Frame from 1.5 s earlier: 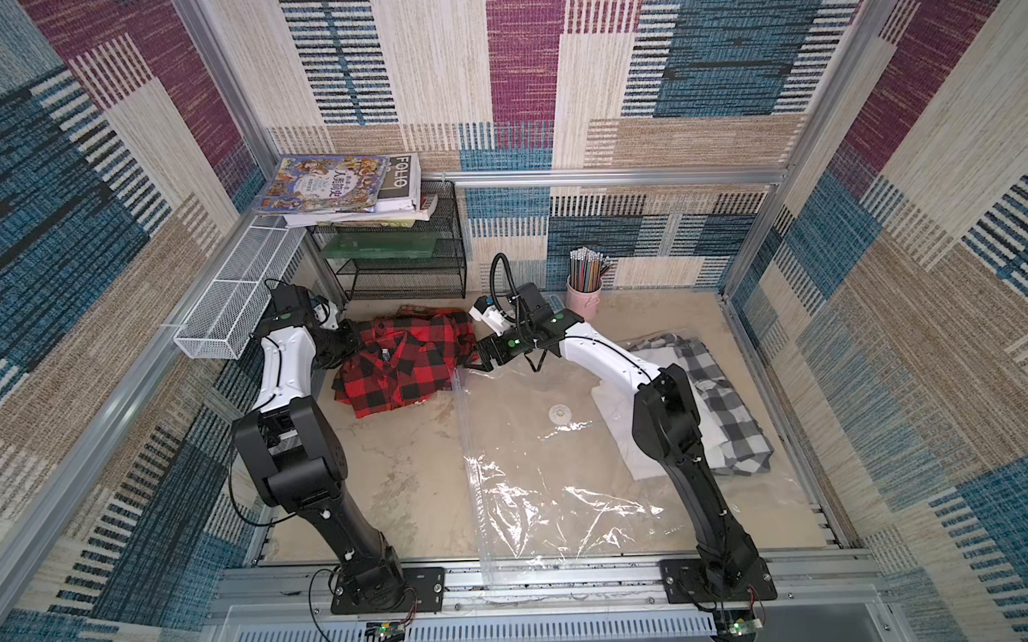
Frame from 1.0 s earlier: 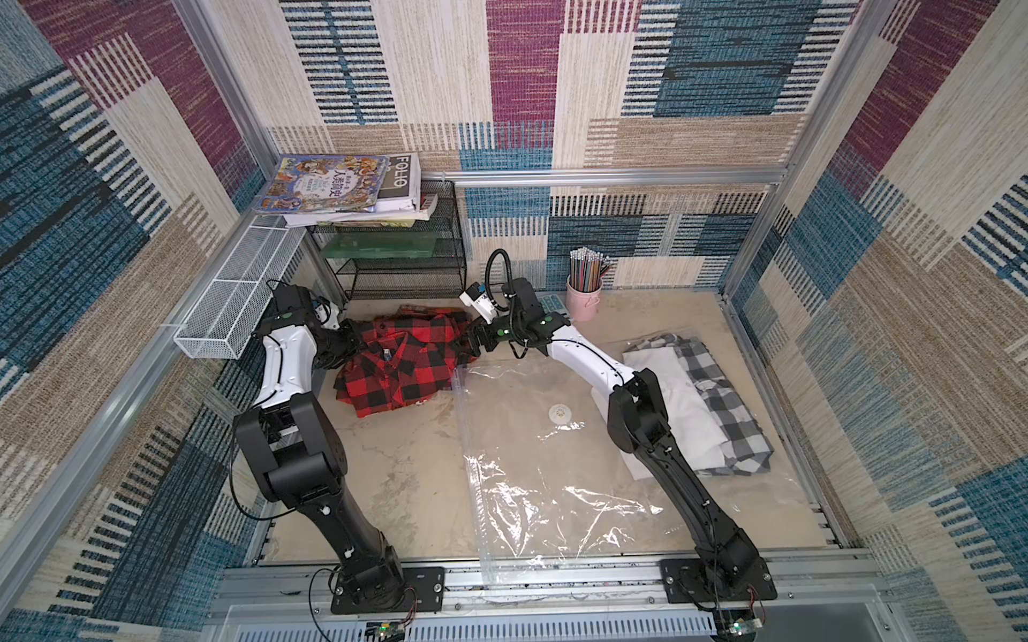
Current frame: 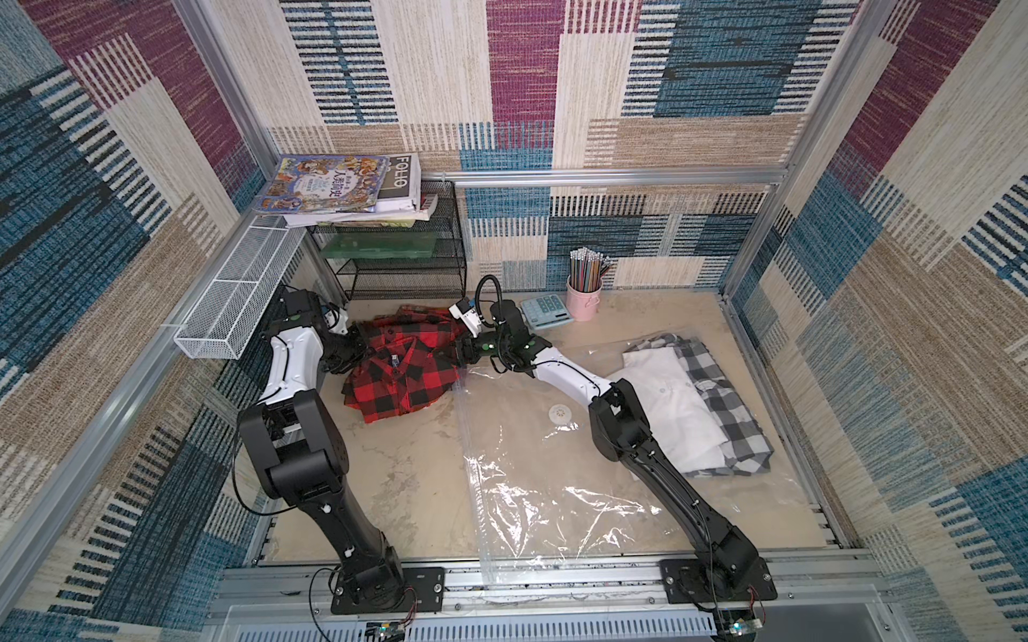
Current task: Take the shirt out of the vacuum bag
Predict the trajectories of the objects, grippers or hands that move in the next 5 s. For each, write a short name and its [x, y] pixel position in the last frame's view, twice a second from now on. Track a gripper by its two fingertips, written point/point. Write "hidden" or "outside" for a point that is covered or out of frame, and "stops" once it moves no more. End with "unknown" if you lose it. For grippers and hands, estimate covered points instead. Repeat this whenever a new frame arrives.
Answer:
red and black plaid shirt: [403, 364] [404, 356] [406, 347] [408, 342] stops
robot's left gripper: [374, 354]/[376, 352] [376, 356]/[378, 355] [371, 330]/[373, 328] [370, 319]/[372, 318] [377, 319]/[379, 318] [384, 319]/[386, 317] [386, 319]/[388, 318] [381, 314]/[382, 313] [393, 320]/[395, 319] [379, 327]/[395, 316] [383, 320]/[417, 306]
robot's right gripper: [434, 351]/[445, 342] [435, 344]/[436, 344] [430, 319]/[432, 318] [437, 317]/[439, 317] [444, 323]/[446, 323] [454, 323]/[456, 323] [457, 323]/[459, 323] [458, 313]/[479, 322] [466, 295]/[489, 302] [468, 335]/[494, 339] [493, 334]/[519, 339]

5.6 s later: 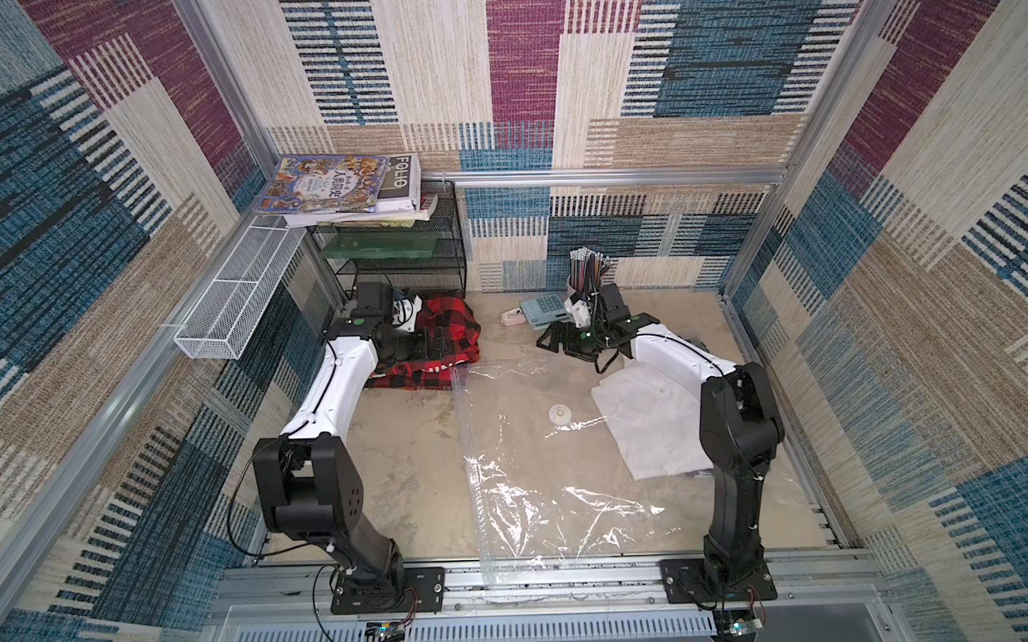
robot's left gripper: [414, 352]/[450, 347] [441, 355]/[477, 364] [436, 344]/[468, 359] [449, 347]/[453, 350] [447, 342]/[451, 343] [442, 347]/[469, 351] [425, 337]/[450, 334] [386, 361]/[411, 355] [423, 354]/[448, 347] [440, 351]/[464, 345] [438, 331]/[463, 322]
robot's right gripper: [538, 343]/[564, 351] [555, 351]/[581, 359] [562, 355]/[587, 364] [562, 355]/[586, 364] [560, 357]/[585, 364] [555, 356]/[580, 363] [537, 348]/[560, 353] [493, 329]/[512, 334] [497, 331]/[517, 336] [516, 338]/[538, 342] [527, 342]/[551, 345]

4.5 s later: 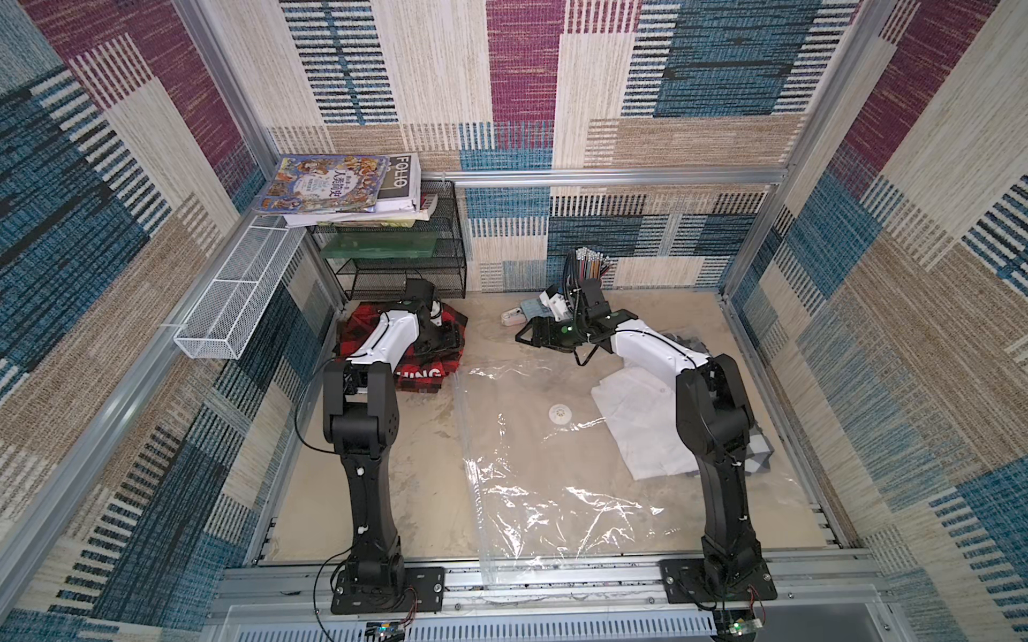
clear vacuum bag: [614, 445] [614, 445] [614, 445] [618, 442] [624, 439] [628, 437] [628, 437] [629, 435] [630, 430] [623, 417] [621, 421]
robot's left gripper: [440, 351]/[464, 345] [438, 331]/[463, 322] [441, 432]/[456, 423] [462, 462]/[471, 456] [506, 409]/[523, 400] [514, 416]/[530, 408] [520, 415]/[536, 407] [523, 411]/[538, 404] [508, 417]/[526, 408] [514, 404]/[533, 393] [525, 418]/[543, 406]
robot's right gripper: [516, 338]/[538, 342] [527, 342]/[551, 345] [513, 395]/[543, 391] [513, 395]/[543, 391] [525, 386]/[554, 386] [506, 410]/[536, 405] [503, 419]/[535, 410] [523, 421]/[542, 415] [536, 395]/[538, 395] [517, 364]/[518, 364] [504, 370]/[518, 368]

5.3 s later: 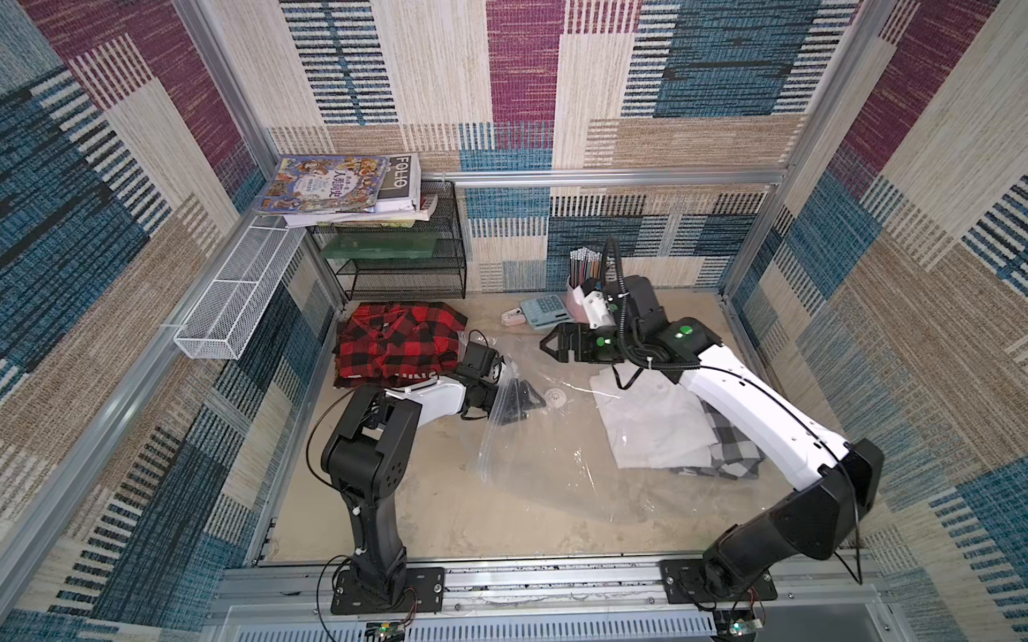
grey checked shirt: [696, 408] [696, 408] [696, 408] [696, 408] [696, 408] [696, 408] [694, 408] [694, 408] [692, 406] [690, 403] [676, 398]
robot's right gripper: [542, 345]/[575, 347] [708, 356]/[740, 382] [724, 380]/[754, 405] [718, 365]/[741, 390] [709, 349]/[726, 369] [710, 356]/[718, 367] [711, 359]/[716, 367] [715, 355]/[718, 362] [715, 358]/[715, 359] [718, 342]/[718, 342] [684, 315]/[684, 316]

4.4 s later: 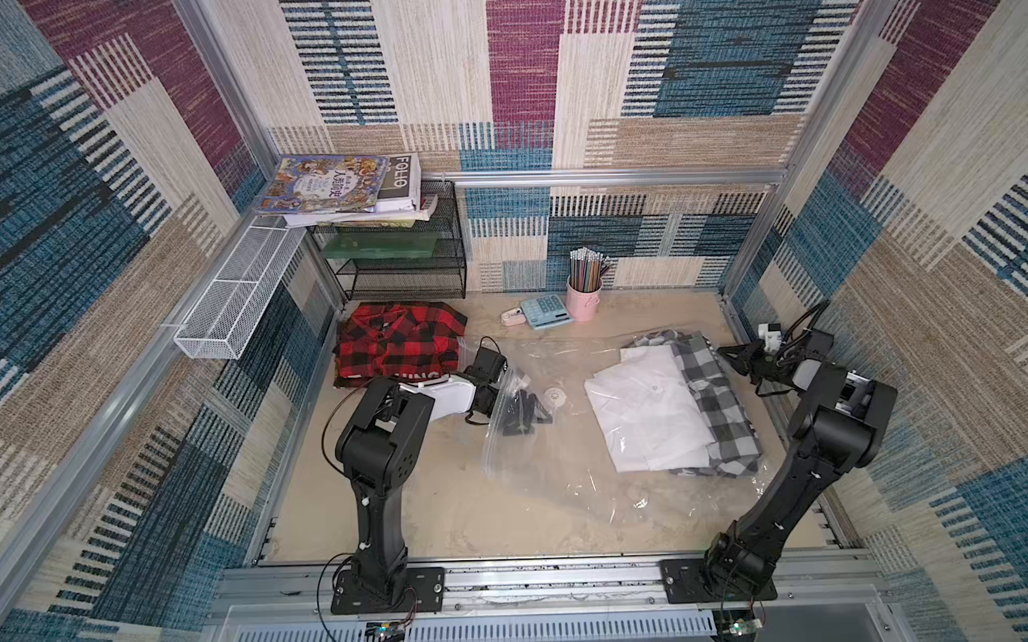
clear vacuum bag: [622, 422] [624, 415] [627, 408] [630, 401] [628, 391] [626, 386] [636, 400] [636, 401] [635, 402] [629, 402] [623, 402]
white shirt: [647, 411] [636, 409] [624, 407] [612, 404] [605, 402] [598, 404] [596, 416] [598, 416] [600, 417] [592, 420] [584, 422]
grey checked shirt: [692, 404] [679, 399] [666, 394] [652, 388] [646, 385] [639, 386] [639, 401] [640, 404] [641, 405] [633, 408] [625, 411]
robot's left gripper: [535, 431]/[552, 421] [542, 420]/[557, 410] [534, 418]/[549, 408] [519, 421]/[534, 410] [511, 420]/[529, 405] [518, 421]/[535, 406] [523, 416]/[543, 402] [539, 418]/[561, 405] [549, 414]/[558, 410] [547, 414]/[548, 414] [531, 415]/[532, 415]
robot's right gripper: [719, 349]/[719, 349] [689, 318]/[689, 318] [678, 302]/[679, 302] [674, 287]/[675, 287] [677, 275]/[677, 276] [660, 260]/[661, 260] [677, 304]/[677, 305] [679, 335]/[680, 335] [677, 346]/[677, 347] [678, 352]/[694, 371] [651, 333]/[685, 346]

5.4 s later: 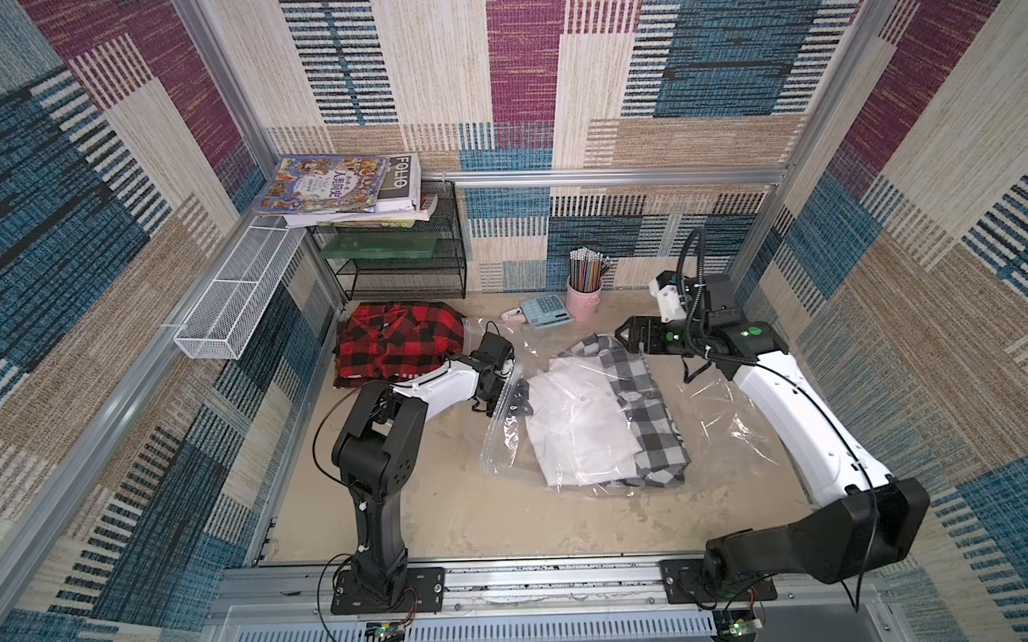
white shirt: [580, 422] [567, 417] [535, 411] [501, 411] [481, 408] [459, 404] [434, 400] [414, 394] [408, 379] [403, 362] [399, 352]
robot's left gripper: [531, 413]/[532, 413] [524, 401]/[525, 401] [495, 391]/[496, 391] [460, 397]/[461, 396] [437, 404]/[439, 403] [414, 391]/[415, 391] [392, 381]/[394, 381] [389, 358]/[391, 358] [391, 339]/[393, 339] [395, 320]/[396, 321] [395, 307]/[397, 308]
robot's right gripper: [617, 333]/[653, 334] [583, 398]/[616, 400] [585, 404]/[617, 409] [593, 402]/[624, 409] [600, 399]/[632, 408] [615, 399]/[647, 411] stops

